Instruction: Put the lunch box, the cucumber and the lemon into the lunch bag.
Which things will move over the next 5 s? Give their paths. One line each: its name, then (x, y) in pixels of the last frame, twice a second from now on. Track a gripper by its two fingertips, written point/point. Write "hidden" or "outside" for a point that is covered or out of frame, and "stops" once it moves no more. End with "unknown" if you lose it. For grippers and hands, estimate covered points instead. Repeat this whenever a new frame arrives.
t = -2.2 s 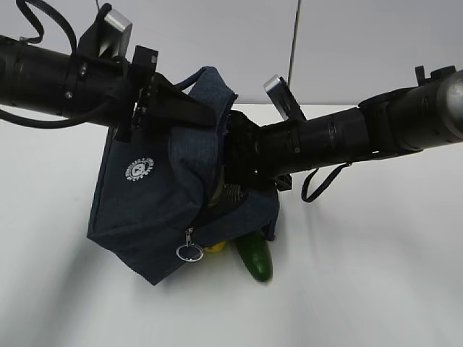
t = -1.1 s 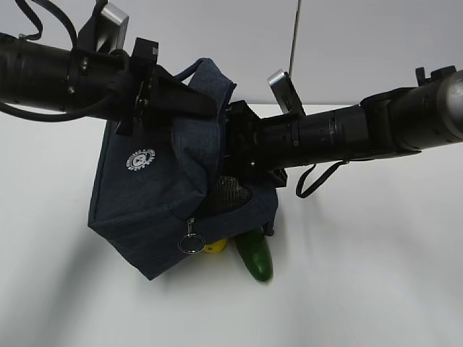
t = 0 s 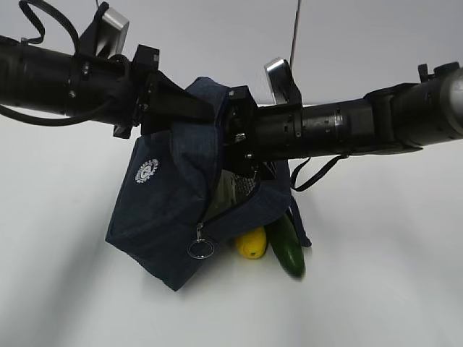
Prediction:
dark blue lunch bag: (196, 189) (188, 187) (177, 189) (170, 189) (162, 189) (143, 189) (118, 194) (106, 197) stops
pale green lunch box: (211, 188) (202, 187) (190, 190) (183, 190) (176, 191) (166, 190) hidden hidden hidden hidden hidden
green cucumber: (279, 232) (276, 232) (270, 232) stops
yellow lemon: (250, 238) (247, 239) (243, 239) stops
robot's left gripper: (208, 110)/(209, 109) (187, 106)/(187, 105) (172, 122)/(172, 122) (158, 134)/(158, 134) (137, 144)/(137, 144) (104, 145)/(104, 144) (75, 176)/(76, 176) (63, 189)/(64, 189) stops
robot's right gripper: (184, 133)/(197, 157) (200, 129)/(212, 152) (199, 127)/(214, 145) (227, 142)/(247, 150) (258, 155)/(280, 159) (282, 173)/(307, 174) (285, 185)/(313, 183) (268, 187)/(296, 187) (254, 190)/(281, 190) (246, 210)/(271, 209) (246, 214)/(273, 211)

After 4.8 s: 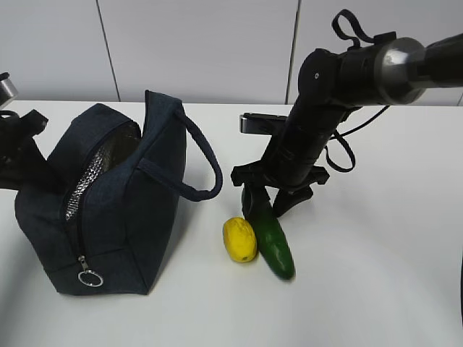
dark blue lunch bag: (106, 197) (106, 197) (106, 197) (106, 197) (107, 197) (108, 197) (112, 196) (113, 194) (114, 193) (121, 189) (124, 186)
green cucumber: (268, 231) (268, 231) (268, 231) (268, 231) (271, 232) (275, 233) (267, 202) (247, 170) (190, 133) (140, 87) (137, 100)
robot's left gripper: (64, 189)/(64, 189) (64, 189)/(64, 189) (64, 189)/(64, 189) (64, 189)/(64, 189) (68, 185)/(68, 185) (71, 185)/(71, 184) (77, 177)/(77, 176) (77, 169)/(77, 169) (77, 167)/(77, 167) (86, 152)/(87, 152) (98, 135)/(98, 135)
robot's right gripper: (246, 215)/(272, 213) (244, 212)/(275, 209) (244, 209)/(275, 206) (244, 216)/(276, 213) (247, 216)/(272, 214) (251, 218)/(273, 216) (243, 183)/(265, 182) (217, 158)/(240, 161) (170, 107)/(194, 121) (120, 48)/(141, 75) (126, 70)/(146, 93)

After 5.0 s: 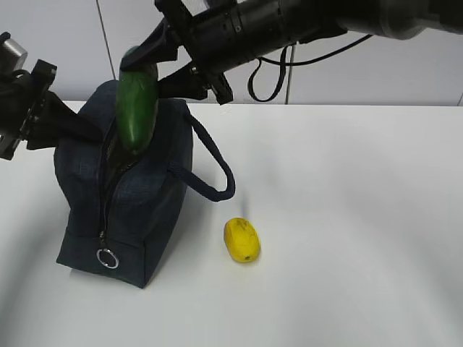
green cucumber: (137, 100) (142, 143) (137, 153) hidden hidden hidden hidden hidden hidden hidden hidden
robot's left gripper: (98, 135)/(98, 135) (101, 129)/(101, 129) (102, 127)/(102, 126) (102, 127)/(102, 126) (99, 134)/(100, 134) (94, 144)/(94, 143) (87, 153)/(88, 152) (83, 160)/(83, 159) stops
robot's right gripper: (126, 70)/(146, 93) (134, 117)/(151, 137) (134, 119)/(156, 145) (127, 116)/(150, 143) (141, 128)/(168, 145) (157, 84)/(189, 97) (202, 90)/(239, 83) (267, 169)/(303, 152) (261, 209)/(292, 195) (242, 227)/(273, 218) (227, 225)/(256, 217)

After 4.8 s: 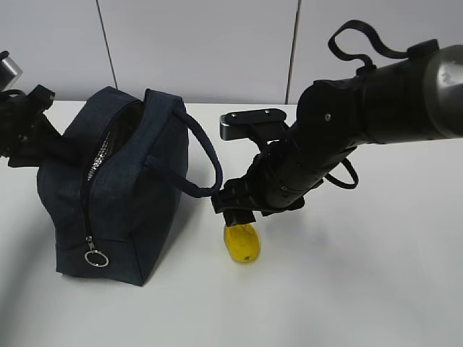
dark blue lunch bag: (116, 188) (116, 188) (116, 188) (116, 188) (116, 188) (116, 188) (119, 186) (124, 184) (131, 183) stops
yellow lemon: (242, 240) (243, 239) (244, 238) (245, 239) (248, 246) (252, 252) (234, 209) (207, 144) (167, 84) (161, 118) (156, 136)
robot's left gripper: (82, 160)/(83, 160) (82, 160)/(83, 160) (82, 160)/(83, 160) (82, 160)/(83, 160) (82, 160)/(83, 160) (82, 160)/(83, 160) (82, 161)/(83, 160) (106, 142)/(106, 142) (113, 142)/(113, 141) stops
robot's right gripper: (229, 221)/(259, 213) (229, 240)/(257, 231) (222, 240)/(249, 231) (228, 254)/(256, 244) (230, 252)/(254, 244) (235, 261)/(259, 253) (246, 256)/(271, 246) (188, 155)/(217, 154) (146, 94)/(175, 102) (139, 125)/(169, 135) (131, 122)/(170, 136)

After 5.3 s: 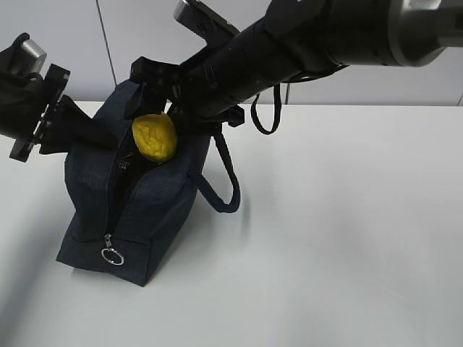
dark blue lunch bag: (132, 183) (132, 182) (135, 182) (133, 182) (132, 182) (132, 182) (133, 183) (135, 183) (154, 181) (191, 178) (231, 175)
pale green lunch box: hidden hidden (158, 180) (155, 181) (154, 181) (154, 181) (157, 181) (160, 181) (175, 181) (205, 181) (236, 181)
yellow lemon: (155, 137) (151, 145) (136, 184) (131, 191) (130, 191) (130, 191) (131, 191) (131, 191) (147, 191) (182, 190) hidden
robot's left gripper: (113, 142)/(113, 141) (111, 139)/(112, 139) (108, 144)/(108, 144) (107, 145)/(107, 144) (108, 146)/(108, 145) (108, 146)/(109, 146) (109, 145)/(109, 145) (109, 145)/(109, 145) (115, 149)/(115, 149) (158, 143)/(158, 142) (206, 141)/(206, 141)
robot's right gripper: (130, 115)/(169, 130) (139, 118)/(178, 129) (161, 120)/(199, 128) (163, 100)/(202, 110) (170, 134)/(208, 139) (181, 156)/(218, 156) (177, 168)/(211, 172) (186, 170)/(202, 172) (202, 171)/(202, 171) (236, 156)/(236, 156) (267, 132)/(267, 132)

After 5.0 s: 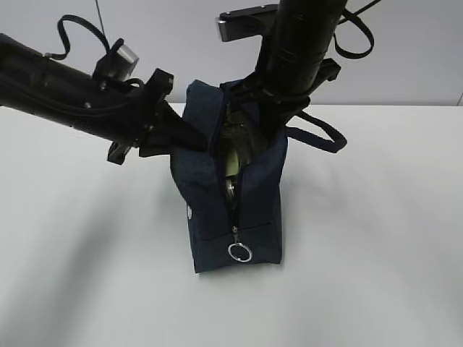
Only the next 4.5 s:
dark blue lunch bag: (231, 175) (245, 171) stops
pale green lunch box: (236, 181) (250, 175) (255, 173) stops
robot's left gripper: (206, 141)/(206, 141) (217, 136)/(217, 136) (220, 133)/(220, 132) (219, 133)/(221, 131) (216, 139)/(228, 122) (202, 136)/(212, 116) (187, 138)/(196, 118) (115, 143)/(130, 136) (75, 130)/(92, 126) (70, 121)/(85, 116)
robot's right gripper: (267, 132)/(267, 132) (283, 128)/(283, 128) (277, 139)/(277, 139) (279, 140)/(279, 140) (263, 139)/(288, 130) (261, 122)/(288, 113) (269, 87)/(298, 78) (263, 53)/(296, 49) (287, 39)/(322, 34) (343, 61)/(379, 51)

